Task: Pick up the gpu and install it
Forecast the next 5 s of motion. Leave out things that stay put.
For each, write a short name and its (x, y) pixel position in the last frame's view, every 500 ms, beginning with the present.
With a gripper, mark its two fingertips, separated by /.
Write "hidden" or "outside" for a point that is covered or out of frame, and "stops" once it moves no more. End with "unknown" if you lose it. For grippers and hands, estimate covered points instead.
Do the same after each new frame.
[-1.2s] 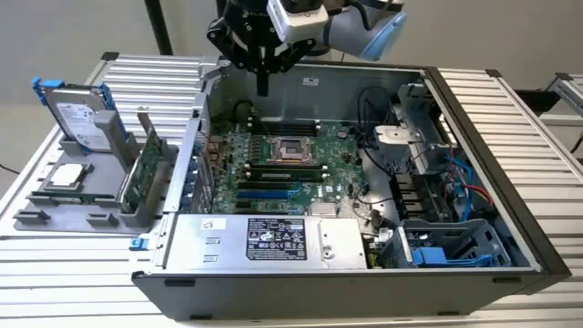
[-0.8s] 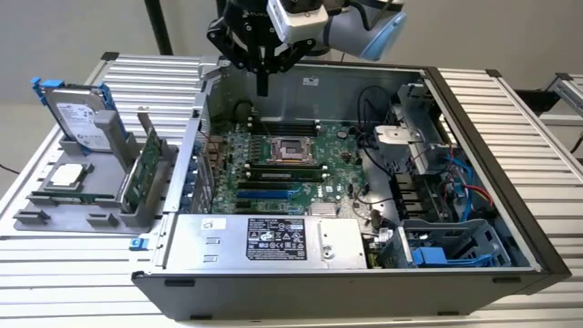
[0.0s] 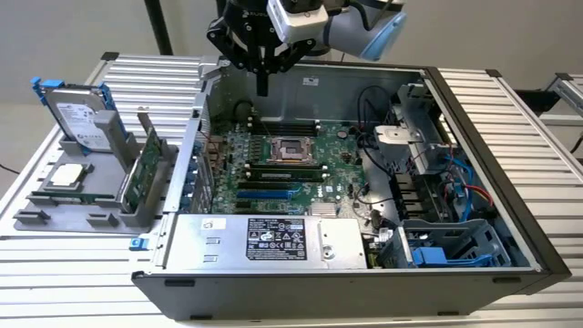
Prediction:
gripper: (262, 93)/(262, 93) (260, 93)/(260, 93) (256, 93)/(256, 93) (252, 93)/(252, 93) (246, 93)/(246, 93) (240, 93)/(240, 93) (234, 93)/(234, 93) (228, 93)/(228, 93) (222, 92)/(222, 92) (215, 92)/(215, 92) (208, 92)/(208, 92)

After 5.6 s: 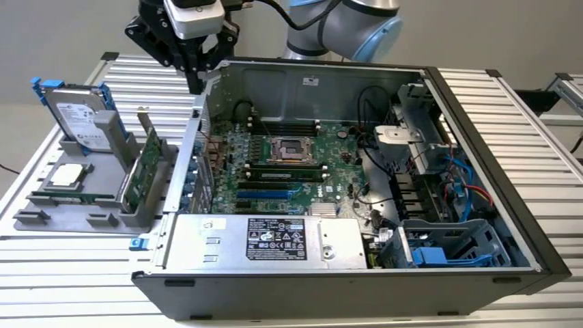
gripper: (197, 92)/(197, 92) (190, 92)/(190, 92) (182, 91)/(182, 91) (175, 91)/(175, 91) (168, 91)/(168, 91) (161, 91)/(161, 91) (154, 91)/(154, 91) (146, 90)/(146, 90) (139, 90)/(139, 90) (133, 90)/(133, 90) (127, 91)/(127, 91)

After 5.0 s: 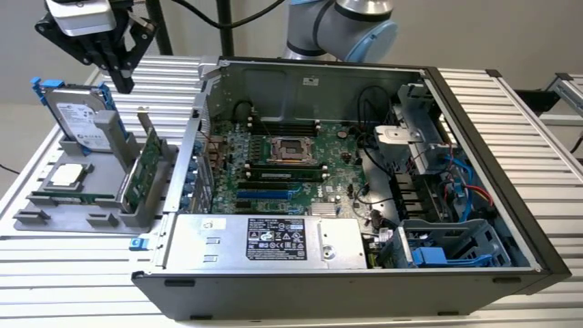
gripper: (127, 91)/(127, 91) (121, 91)/(121, 91) (116, 91)/(116, 91) (112, 90)/(112, 90) (111, 90)/(111, 90) (111, 90)/(111, 90) (110, 90)/(110, 90) (108, 90)/(108, 90) (103, 90)/(103, 90) stops

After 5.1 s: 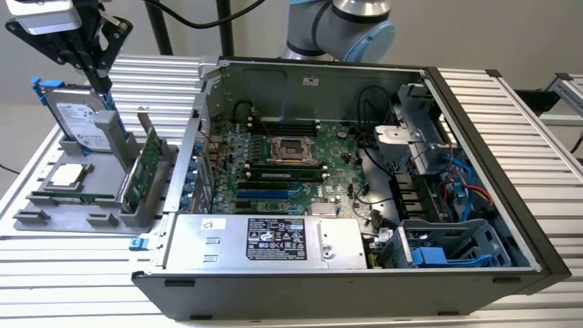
gripper: (103, 90)/(103, 90) (132, 84)/(65, 80) (132, 84)/(65, 80) (132, 84)/(65, 80) (134, 86)/(67, 82) (135, 87)/(69, 83) (135, 88)/(69, 84) stops

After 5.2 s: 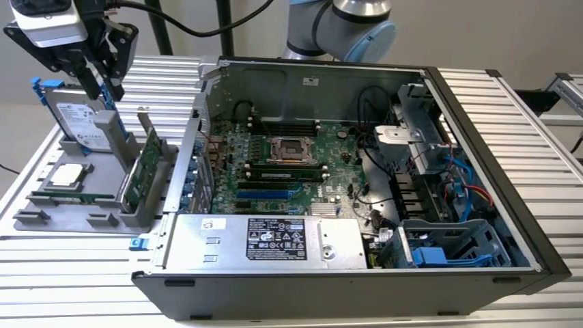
gripper: (136, 92)/(70, 88) (136, 93)/(70, 89) (136, 94)/(70, 90) (135, 94)/(69, 90) (135, 95)/(69, 91) (135, 96)/(69, 92) (136, 98)/(70, 94) (136, 100)/(70, 96) stops

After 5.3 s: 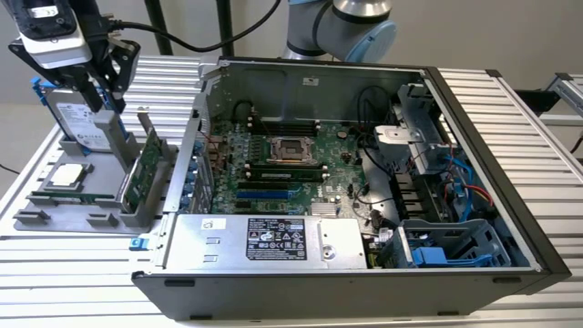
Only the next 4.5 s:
gripper: (137, 105)/(72, 100) (137, 106)/(72, 102) (137, 108)/(73, 103) (137, 109)/(73, 104) (137, 110)/(73, 106) (137, 112)/(73, 107) (137, 113)/(73, 108) stops

